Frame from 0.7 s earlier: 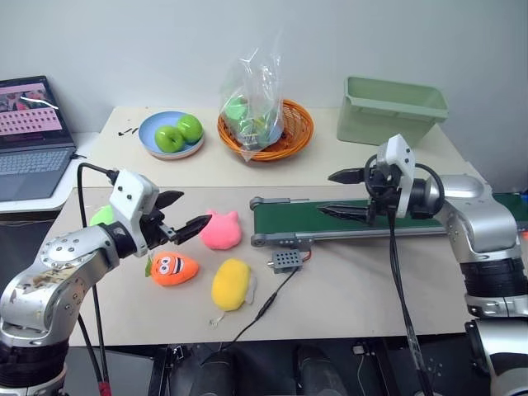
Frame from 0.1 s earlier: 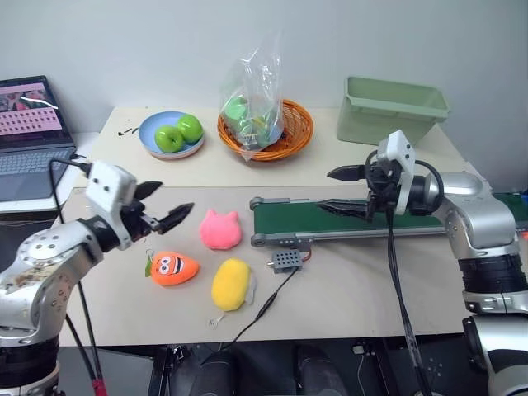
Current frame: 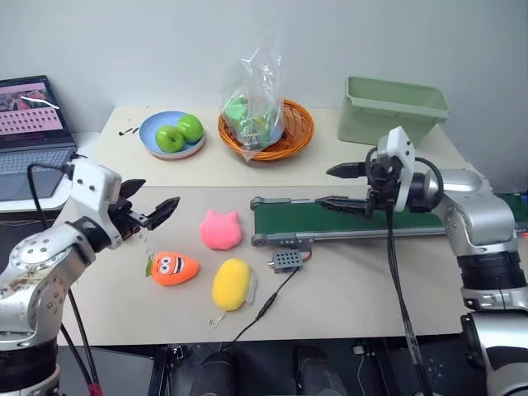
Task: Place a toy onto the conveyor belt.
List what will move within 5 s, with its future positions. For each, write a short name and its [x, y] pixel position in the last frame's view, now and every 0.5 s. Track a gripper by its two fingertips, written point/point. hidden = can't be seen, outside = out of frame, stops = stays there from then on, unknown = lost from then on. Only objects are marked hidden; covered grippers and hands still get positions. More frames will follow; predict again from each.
green plush toy: hidden hidden [116, 220] [117, 220] [113, 211] [109, 186] [184, 197] [259, 207] [302, 212] [329, 211] [373, 210]
left gripper: [146, 180]/[180, 197] [127, 204]/[147, 225] [108, 227]/[114, 253] [106, 223]/[108, 251] [107, 206]/[109, 228] [107, 189]/[108, 199] [182, 196]/[180, 206] [258, 203]/[253, 213] [283, 210]/[277, 233] [269, 212]/[268, 254] [226, 182]/[240, 219]
right gripper: [326, 172]/[314, 200] [321, 170]/[311, 199] [317, 167]/[308, 197] [319, 165]/[311, 195] [328, 162]/[318, 192] [335, 160]/[324, 191] [354, 160]/[340, 191] [374, 159]/[356, 192] [383, 159]/[363, 191] [381, 157]/[362, 188] [373, 158]/[357, 190]

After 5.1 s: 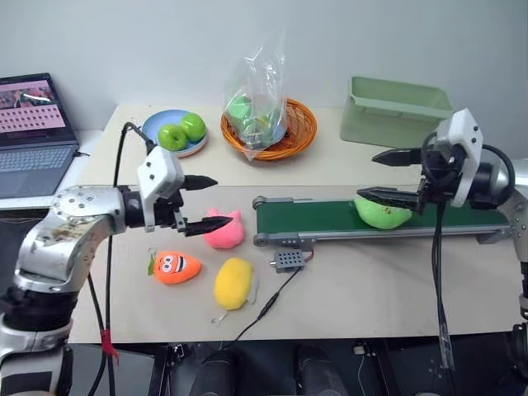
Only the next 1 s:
green plush toy: [383, 210] [427, 208] [462, 206]
left gripper: [218, 182]/[233, 219] [214, 176]/[234, 210] [214, 156]/[238, 191]

